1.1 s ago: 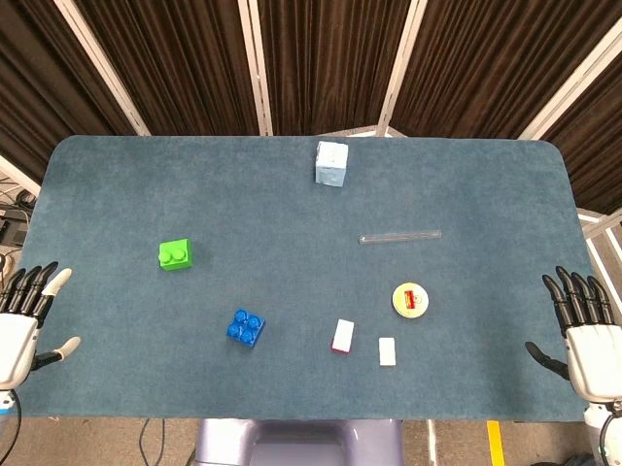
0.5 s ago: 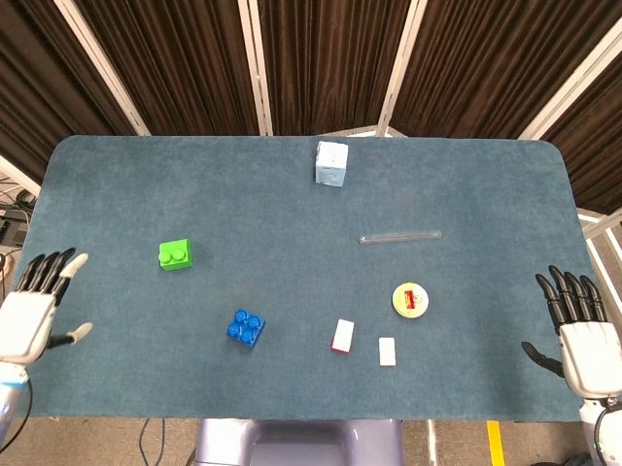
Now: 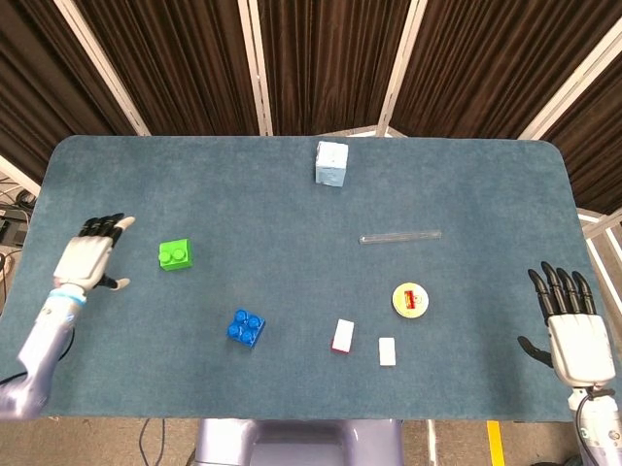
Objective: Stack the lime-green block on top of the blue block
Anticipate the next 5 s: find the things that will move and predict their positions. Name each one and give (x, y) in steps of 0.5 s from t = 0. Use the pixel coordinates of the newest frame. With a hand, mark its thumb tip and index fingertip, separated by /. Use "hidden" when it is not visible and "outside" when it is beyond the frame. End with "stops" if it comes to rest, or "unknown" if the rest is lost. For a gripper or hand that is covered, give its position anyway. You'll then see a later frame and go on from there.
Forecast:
lime-green block: (176, 254) (176, 254) (179, 256) (206, 289) (238, 325) (249, 331) (248, 328) (245, 327) stops
left robot hand: (127, 282)/(133, 219) (164, 278)/(173, 225) (182, 276)/(190, 237) (205, 309)/(224, 274) (231, 344)/(261, 312) (241, 349)/(272, 320) (242, 345)/(271, 316) (239, 345)/(267, 316) (237, 344)/(265, 315) (236, 343)/(267, 311) (234, 343)/(272, 306)
right robot hand: (520, 339)/(531, 271) (522, 336)/(532, 268) (525, 334)/(536, 267) (524, 335)/(535, 268) (525, 336)/(536, 268) (529, 336)/(540, 268) stops

